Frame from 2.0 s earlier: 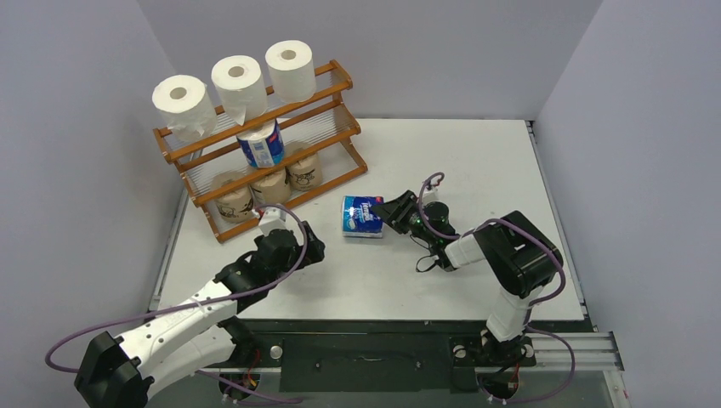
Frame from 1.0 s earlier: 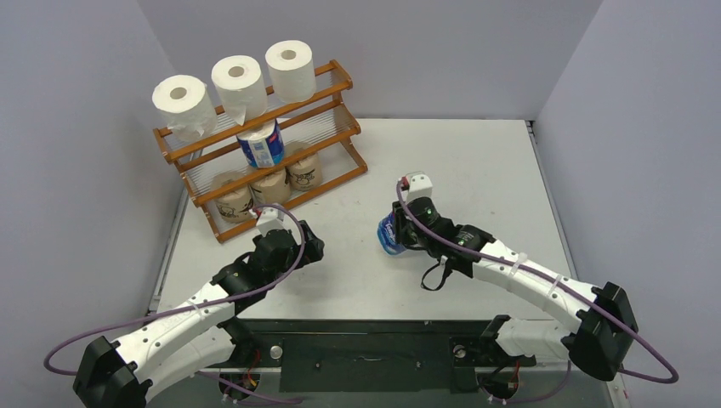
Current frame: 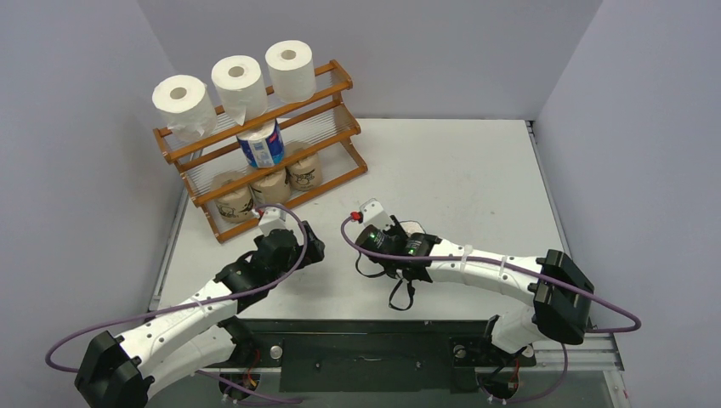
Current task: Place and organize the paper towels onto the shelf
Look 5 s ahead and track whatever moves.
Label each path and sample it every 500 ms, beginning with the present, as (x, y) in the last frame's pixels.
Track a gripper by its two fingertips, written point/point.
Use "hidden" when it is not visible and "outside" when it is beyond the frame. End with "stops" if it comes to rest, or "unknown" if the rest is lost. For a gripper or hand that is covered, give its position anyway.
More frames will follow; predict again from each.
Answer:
blue-wrapped paper roll: (401, 247) (401, 248) (401, 248) (401, 248) (401, 248) (401, 248) (401, 248) (401, 248) (386, 237) (359, 218) (290, 197)
robot's left gripper: (296, 253)/(324, 245) (296, 253)/(324, 245) (292, 251)/(319, 239) (312, 242)/(339, 235) (360, 236)/(388, 234) (380, 241)/(409, 244) (379, 239)/(402, 241) (382, 240)/(401, 242) (385, 240)/(395, 241) (343, 212)/(353, 211) (257, 195)/(266, 192)
robot's right gripper: (390, 246)/(398, 242) (382, 250)/(403, 238) (394, 225)/(422, 221) (429, 227)/(455, 237) (441, 226)/(464, 237) (440, 233)/(464, 243) stops

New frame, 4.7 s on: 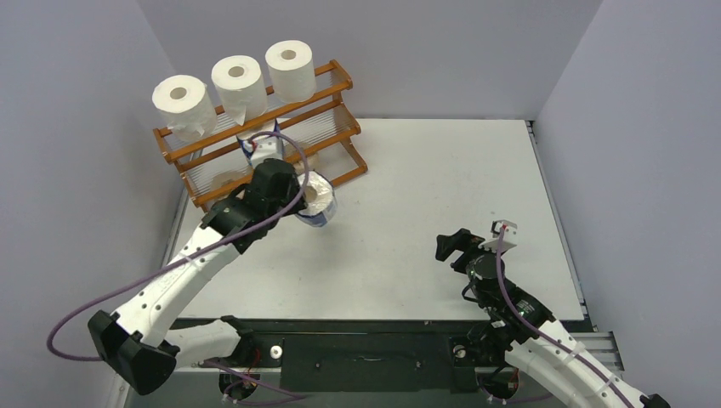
blue-wrapped paper roll: (314, 198) (269, 196) (243, 191) (232, 183) (225, 176) (223, 171) (222, 169) stops
robot's left gripper: (295, 197)/(304, 194) (238, 197)/(247, 192) (221, 195)/(229, 189) (207, 183)/(214, 176) (204, 180)/(210, 174) (200, 174)/(206, 168) (200, 173)/(206, 166) (202, 176)/(206, 168) (200, 173)/(207, 163) (199, 170)/(209, 155) (200, 168)/(211, 151)

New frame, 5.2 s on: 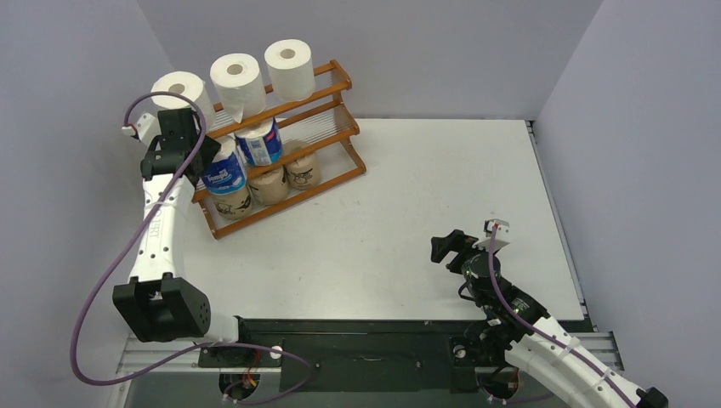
robot's left gripper: (199, 169)/(211, 150) (196, 166)/(211, 145) (194, 165)/(213, 138) (196, 161)/(219, 135) (213, 164)/(230, 153) (235, 184)/(235, 184) (234, 183)/(234, 183) (226, 177)/(226, 177) (219, 173)/(219, 173) (245, 170)/(245, 170) (251, 164)/(251, 164)

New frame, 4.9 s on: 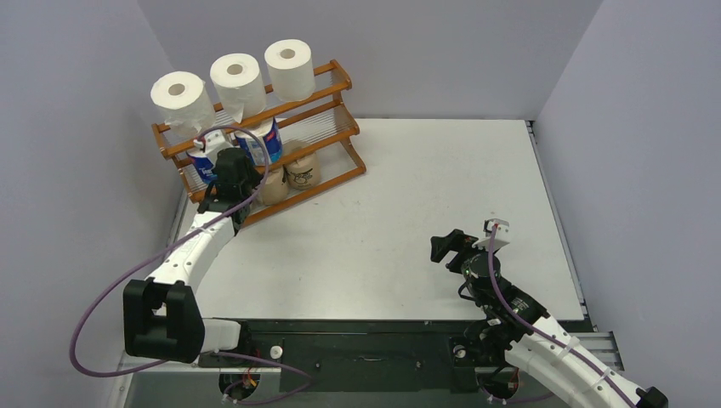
robot's left gripper: (252, 167)/(252, 167) (242, 163)/(242, 163) (233, 165)/(233, 165) (227, 167)/(227, 167) (231, 170)/(231, 170) (232, 169)/(232, 169) (218, 184)/(218, 184) (221, 182)/(221, 182) (221, 180)/(221, 180) (255, 171)/(255, 171) (285, 155)/(285, 155)

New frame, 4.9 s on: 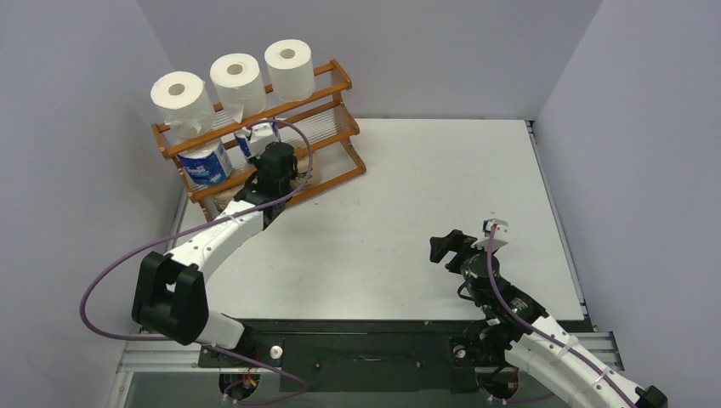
robot's left gripper: (280, 159)/(280, 159) (291, 145)/(291, 145) (285, 146)/(285, 146) (281, 147)/(281, 147) (291, 175)/(291, 175) (292, 208)/(292, 208) (306, 191)/(306, 191) (301, 188)/(301, 188) (308, 182)/(308, 182) (313, 188)/(322, 187) (293, 223)/(326, 222)

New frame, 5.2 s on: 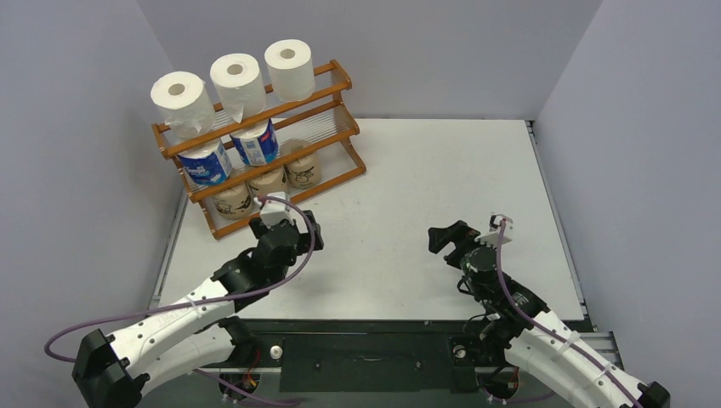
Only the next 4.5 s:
robot's left gripper: (287, 229)/(320, 226) (279, 244)/(310, 238) (279, 246)/(311, 240) (280, 245)/(312, 240) (280, 238)/(314, 236) (262, 222)/(297, 224) (235, 219)/(268, 215) (238, 210)/(269, 207) stops
robot's right gripper: (432, 228)/(454, 240) (480, 204)/(505, 225) (510, 214)/(534, 236) (507, 209)/(532, 229) (496, 197)/(523, 213) (490, 201)/(518, 214) stops

